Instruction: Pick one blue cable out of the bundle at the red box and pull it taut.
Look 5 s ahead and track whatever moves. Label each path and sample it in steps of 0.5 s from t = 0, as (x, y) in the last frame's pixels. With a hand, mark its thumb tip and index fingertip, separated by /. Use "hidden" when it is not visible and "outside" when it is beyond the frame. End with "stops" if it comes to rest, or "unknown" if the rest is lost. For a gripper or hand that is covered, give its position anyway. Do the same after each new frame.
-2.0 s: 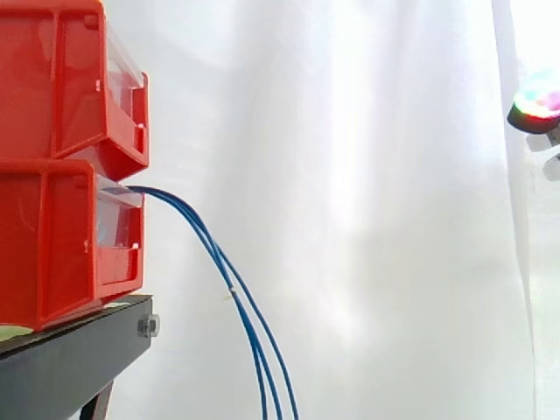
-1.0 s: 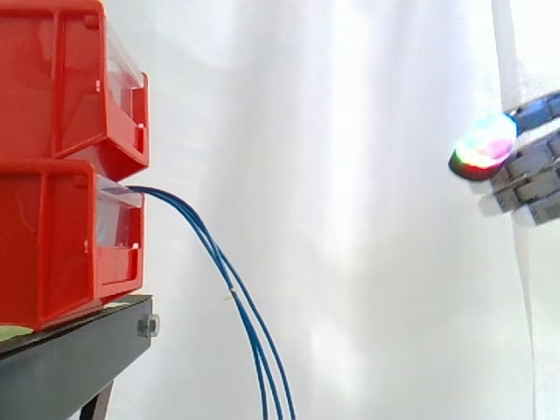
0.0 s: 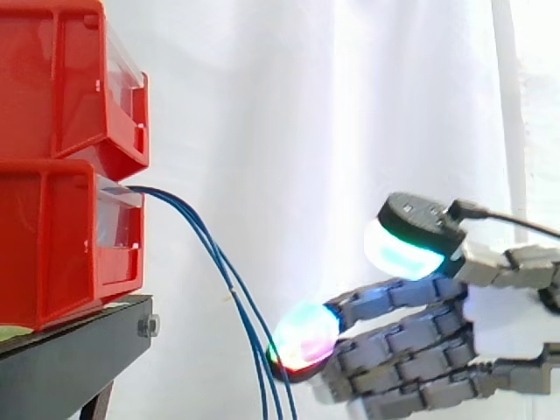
blue cable: (235, 275) (235, 275) (235, 275) (235, 275) (235, 275) (235, 275) (235, 275) (235, 275) (234, 275) (237, 276) (255, 276)
five-fingered robot hand: (381, 244)/(285, 350) (311, 272)/(208, 386) (279, 278)/(173, 402) (264, 269)/(178, 385) (252, 264)/(176, 377) (245, 264)/(174, 363) (244, 258)/(176, 352) (247, 261)/(183, 347) (250, 271)/(193, 344) (253, 277)/(203, 338) (260, 265)/(215, 317)

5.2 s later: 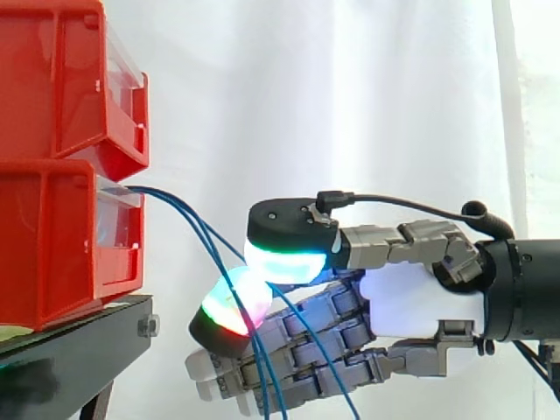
blue cable: (263, 276) (326, 259) (370, 222) (393, 194) (392, 191) (391, 187) stops
five-fingered robot hand: (263, 260)/(220, 309) (328, 243)/(299, 292) (371, 203)/(351, 251) (393, 176)/(377, 223) (392, 172)/(376, 219) (391, 168)/(375, 214) stops

